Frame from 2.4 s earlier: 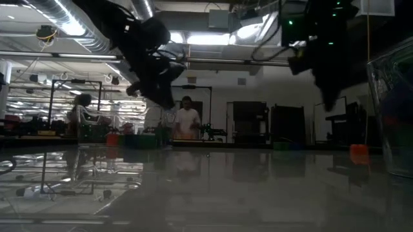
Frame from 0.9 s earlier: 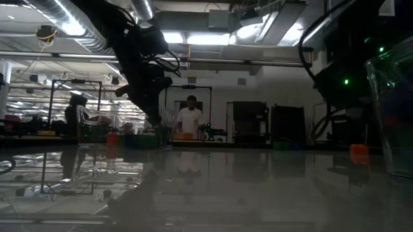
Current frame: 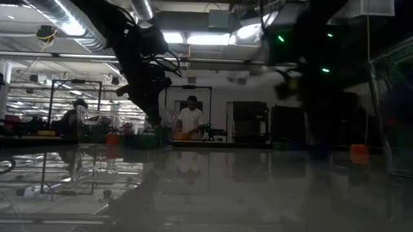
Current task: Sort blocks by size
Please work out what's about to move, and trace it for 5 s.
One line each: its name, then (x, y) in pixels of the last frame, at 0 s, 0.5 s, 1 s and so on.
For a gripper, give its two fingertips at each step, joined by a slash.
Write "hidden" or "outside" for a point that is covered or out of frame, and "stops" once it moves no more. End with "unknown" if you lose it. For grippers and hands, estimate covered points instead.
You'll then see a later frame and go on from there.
small blue block: (319, 152) (296, 151) (294, 151) (294, 151) (293, 151) (275, 138) (232, 101) (211, 83) (202, 74) (199, 72) (196, 70)
robot's left gripper: (151, 115)/(156, 116) (141, 117)/(150, 118) (148, 112)/(157, 112) (149, 112)/(159, 112) (154, 111)/(163, 111) (160, 107)/(169, 106) (183, 84)/(192, 77) (193, 75)/(203, 63) (195, 74)/(205, 62) (197, 72)/(204, 64) (197, 72)/(201, 67)
robot's right gripper: (337, 144)/(327, 136) (271, 110)/(269, 109) (299, 126)/(297, 127) (297, 144)/(297, 142) (295, 149)/(295, 148) (288, 149)/(288, 149) (232, 100)/(234, 99) (207, 77)/(209, 75) (199, 68)/(202, 67) (194, 61)/(198, 61) (196, 63)/(201, 62)

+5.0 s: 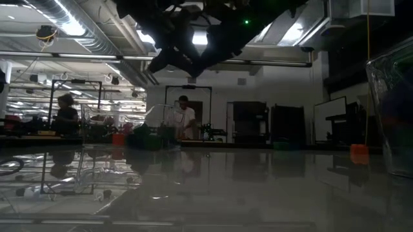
small blue block: (196, 70) (169, 89) (153, 115) (151, 137) stops
robot's left gripper: (197, 72)/(201, 68) (170, 93)/(174, 91) (153, 101)/(161, 98) stops
robot's right gripper: (196, 63)/(202, 62) (227, 88)/(232, 82) (270, 110)/(274, 109) (279, 128)/(289, 128) (275, 135)/(286, 135) (272, 135)/(284, 135) (265, 134)/(278, 135) (263, 135)/(275, 134) (302, 142)/(310, 136) (348, 137)/(354, 127) (346, 149)/(358, 143)

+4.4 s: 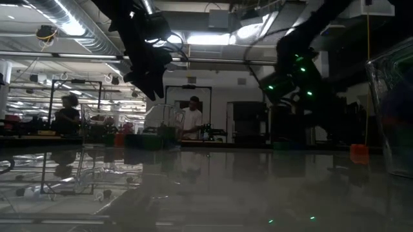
long orange block: (359, 150) (359, 150) (353, 151) (339, 151) (331, 151) (329, 151) (317, 131) (298, 97) (303, 63) hidden hidden
robot's left gripper: (154, 100)/(161, 98) (154, 100)/(161, 98) (154, 100)/(161, 98) (154, 100)/(161, 98) (154, 100)/(161, 98) (154, 100)/(161, 98) (154, 96)/(160, 93) (140, 66)/(144, 58) (142, 57)/(141, 42) (146, 39)/(142, 21) (145, 37)/(140, 20)
robot's right gripper: (337, 133)/(342, 123) (350, 147)/(361, 140) (342, 149)/(356, 147) (326, 143)/(336, 140) (321, 121)/(330, 119) (327, 146)/(337, 144) (333, 155)/(339, 154) (305, 121)/(309, 127) (368, 5)/(354, 32) outside outside

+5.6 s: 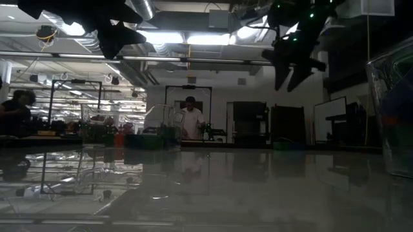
clear plastic bin: (395, 110) (395, 110) (393, 110) (391, 110) (388, 111) (388, 111) (388, 111) (388, 111) (388, 111) (385, 112) (384, 113)
robot's left gripper: (146, 39)/(142, 23) (146, 39)/(141, 23) (146, 39)/(141, 23) (146, 39)/(141, 23) (145, 41)/(140, 26) (144, 43)/(139, 28) (144, 43)/(139, 28) (144, 43)/(139, 29) (141, 48)/(136, 34) stops
robot's right gripper: (280, 86)/(291, 87) (289, 100)/(302, 100) (298, 119)/(311, 119) (289, 139)/(302, 139) (280, 149)/(294, 150) (265, 143)/(279, 143) (289, 126)/(301, 123) (298, 127)/(310, 122) (294, 126)/(306, 121) (300, 137)/(312, 133) (298, 140)/(310, 137)

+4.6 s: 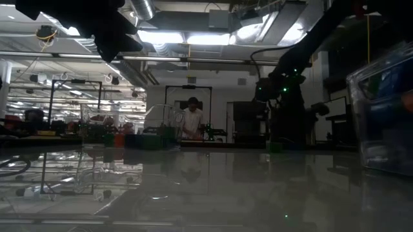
small blue block: (294, 146) (292, 146) (277, 146) (261, 147) (253, 147) (253, 147) (253, 147) (253, 147) (225, 124) (171, 120) (133, 128)
robot's left gripper: (141, 48)/(136, 34) (141, 48)/(136, 34) (141, 48)/(136, 34) (141, 48)/(136, 34) (143, 46)/(139, 31) (143, 46)/(139, 31) (143, 46)/(139, 31) (143, 46)/(139, 32) (143, 44)/(138, 29) (138, 24)/(132, 7) (131, 33)/(126, 17)
robot's right gripper: (298, 137)/(310, 133) (298, 145)/(310, 141) (284, 149)/(296, 145) (265, 152)/(277, 149) (243, 130)/(254, 128) (246, 128)/(252, 123) (249, 136)/(255, 133) (251, 153)/(256, 150) (235, 137)/(237, 137) (160, 68)/(164, 71) (148, 69)/(161, 76)

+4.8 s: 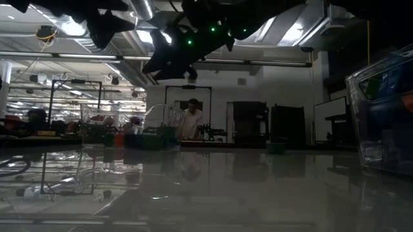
small green block: (276, 148) (276, 148) (276, 148) (276, 148) (276, 148) (276, 148) (269, 147) (222, 119) (180, 78) (161, 103) (152, 127)
small blue block: (135, 121) (131, 138) stops
robot's left gripper: (135, 25)/(129, 8) (123, 32)/(115, 17) (103, 38)/(93, 24) (98, 45)/(87, 32) (100, 54)/(89, 43) (100, 54)/(89, 44) (100, 62)/(89, 51) stops
robot's right gripper: (144, 65)/(153, 71) (190, 71)/(200, 77) (256, 94)/(262, 97) (290, 131)/(288, 125) (279, 142)/(276, 136) (284, 151)/(282, 148) (279, 151)/(277, 150) (239, 135)/(240, 141) (169, 60)/(174, 66) (160, 74)/(167, 78) (166, 73)/(175, 79)

